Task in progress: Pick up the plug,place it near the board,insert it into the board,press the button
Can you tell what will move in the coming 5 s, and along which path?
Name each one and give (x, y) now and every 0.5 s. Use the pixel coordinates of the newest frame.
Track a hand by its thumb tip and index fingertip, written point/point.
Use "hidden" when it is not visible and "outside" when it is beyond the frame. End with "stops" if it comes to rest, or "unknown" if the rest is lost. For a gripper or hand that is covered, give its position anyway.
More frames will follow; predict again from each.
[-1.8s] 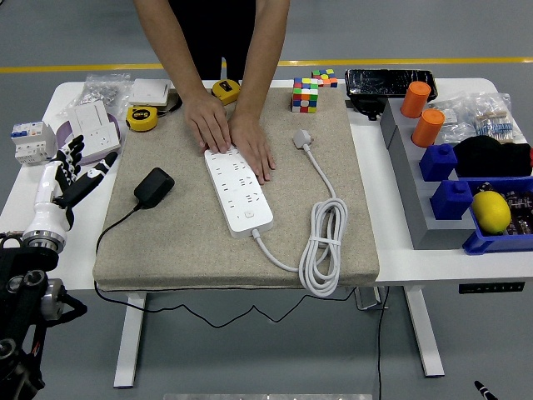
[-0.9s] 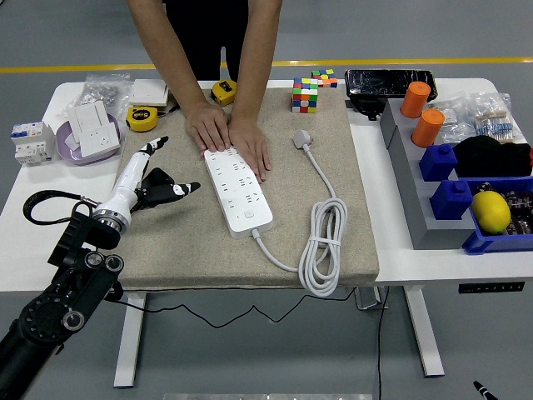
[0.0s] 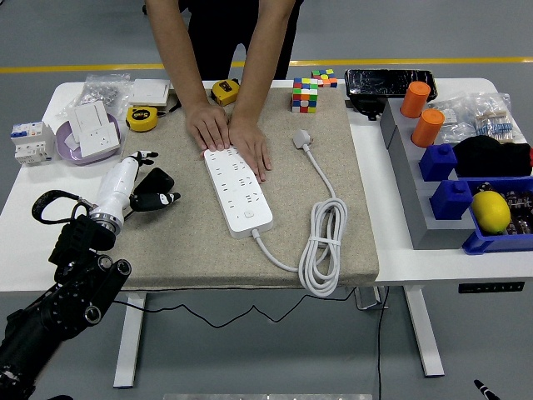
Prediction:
black power adapter plug: (154, 188) (154, 188) (153, 187) (152, 180) (187, 158) (221, 178) (216, 186) (209, 188) stops
left robot hand: (180, 196)/(158, 155) (169, 193)/(152, 165) (168, 197)/(148, 173) (167, 191)/(147, 168) (199, 172)/(183, 143) (230, 194)/(221, 163) (226, 202)/(217, 171) (219, 203)/(211, 172) stops

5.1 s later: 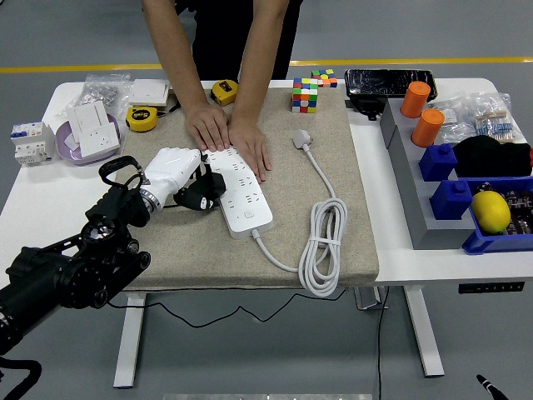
left robot hand: (217, 203)/(209, 173) (213, 204)/(210, 173) (209, 208)/(203, 168) (207, 189)/(191, 145) (175, 132)/(167, 104) (157, 154)/(168, 150) (207, 187)/(197, 171) (236, 197)/(217, 176) (253, 198)/(234, 172) (265, 202)/(246, 172) (272, 204)/(252, 170)

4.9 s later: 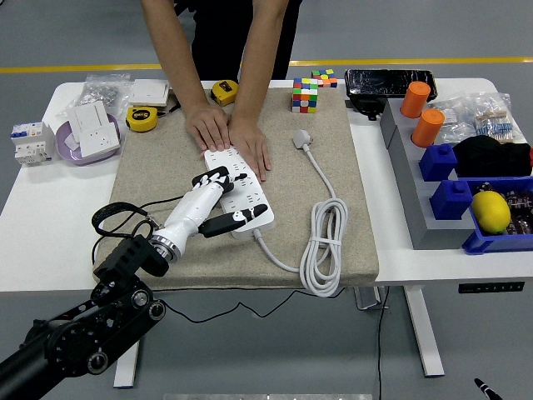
left robot hand: (267, 207)/(247, 175) (291, 191)/(273, 149) (250, 207)/(218, 169) (257, 216)/(231, 176) (270, 208)/(245, 164) (291, 201)/(268, 153) (262, 231)/(260, 204) (246, 234)/(255, 210) (239, 237)/(252, 211) (245, 223)/(258, 200) (272, 179)/(281, 162)

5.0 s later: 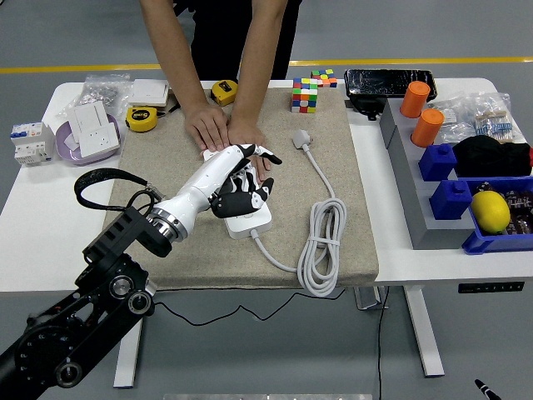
left robot hand: (272, 179)/(281, 162) (294, 223)/(279, 158) (259, 232)/(267, 192) (242, 237)/(256, 206) (235, 241)/(249, 213) (238, 229)/(250, 201) (239, 189)/(246, 164) (240, 158)/(235, 132) (239, 187)/(227, 151) (229, 197)/(223, 161) (231, 196)/(219, 165)

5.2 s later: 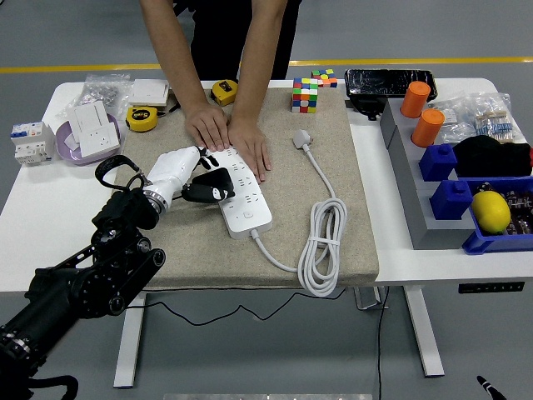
left robot hand: (234, 194)/(217, 165) (226, 196)/(213, 170) (226, 196)/(212, 169) (227, 196)/(212, 168) (227, 194)/(216, 168) (231, 198)/(220, 173) (238, 180)/(229, 164) (233, 153)/(219, 155) (229, 141)/(212, 139) (247, 180)/(228, 151) (243, 201)/(230, 165)

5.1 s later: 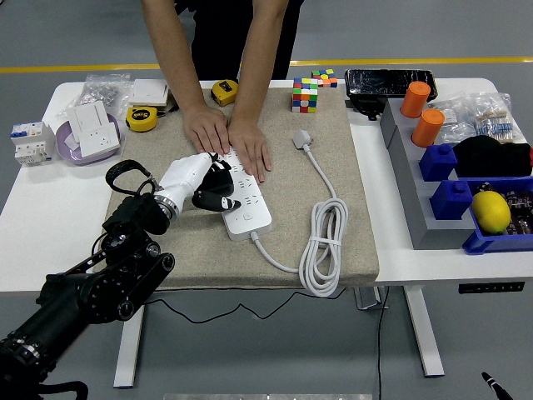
black power adapter plug: (213, 186) (213, 186) (213, 185) (214, 186) (215, 186) (215, 185) (215, 185) (214, 180) (203, 168) (177, 161) (167, 177)
left robot hand: (241, 204)/(230, 168) (235, 201)/(220, 169) (232, 197)/(216, 169) (233, 198)/(214, 170) (233, 198)/(213, 170) (234, 197)/(214, 169) (231, 197)/(213, 169) (231, 192)/(211, 164) (222, 179)/(201, 153) (197, 171)/(173, 148) (187, 186)/(163, 163)
human hand on the right: (206, 153)/(250, 174) (206, 153)/(250, 174) (206, 153)/(250, 174) (206, 153)/(250, 174) (206, 153)/(250, 174) (206, 153)/(249, 174) (205, 153)/(248, 174) (205, 153)/(248, 174) (205, 153)/(248, 174) (205, 154)/(255, 172) (219, 78)/(237, 90)

